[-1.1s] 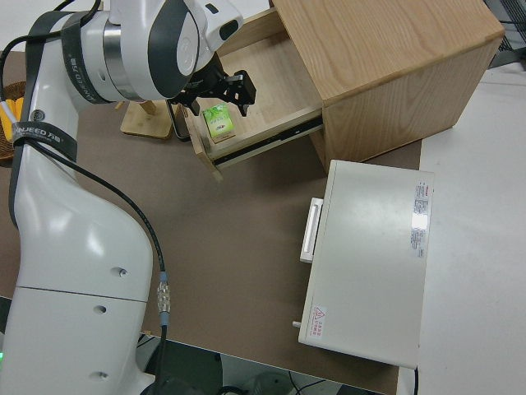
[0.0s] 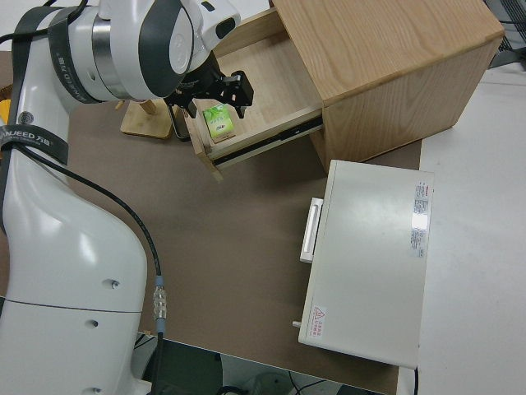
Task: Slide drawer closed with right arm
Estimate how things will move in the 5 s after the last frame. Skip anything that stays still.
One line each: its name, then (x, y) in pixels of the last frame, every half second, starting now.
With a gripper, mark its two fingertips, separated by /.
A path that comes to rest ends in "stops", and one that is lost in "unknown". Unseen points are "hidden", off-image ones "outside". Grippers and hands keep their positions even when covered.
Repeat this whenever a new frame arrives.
wooden drawer with black handle: (245, 95) (245, 95) (245, 95) (245, 95) (245, 95) (245, 95) (245, 95) (245, 95) (249, 94) (252, 92) (262, 88)
green packet: (219, 123) (219, 123) (219, 123) (219, 123) (219, 123) (219, 123) (219, 123) (219, 122) (223, 121) (226, 119) (236, 115)
black robot gripper: (194, 117)/(242, 118) (210, 121)/(227, 121) (187, 119)/(196, 119) (155, 116)/(161, 115) (129, 124)/(133, 122) (114, 147)/(119, 142) (133, 145)/(138, 140) (152, 142)/(157, 137) (164, 138)/(169, 133) (177, 133)/(181, 128) (193, 127)/(197, 122)

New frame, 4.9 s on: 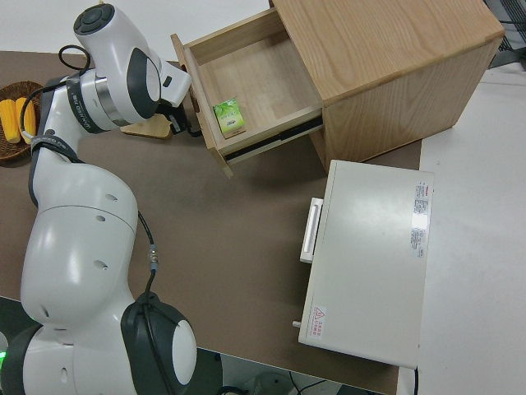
wooden drawer with black handle: (255, 91) (281, 80) (308, 70) (331, 60) (340, 56) (350, 53) stops
green packet: (229, 118) (256, 107) (283, 96) (304, 87) hidden hidden hidden hidden hidden hidden hidden
black robot gripper: (186, 130)/(190, 125) (214, 119)/(218, 114) (243, 108)/(246, 103) (268, 99)/(271, 94) (278, 97)/(281, 92) (288, 94)/(291, 89) (281, 94)/(284, 89) (269, 95)/(273, 89) (230, 108)/(235, 104) (200, 123)/(204, 122) (206, 127)/(215, 127)

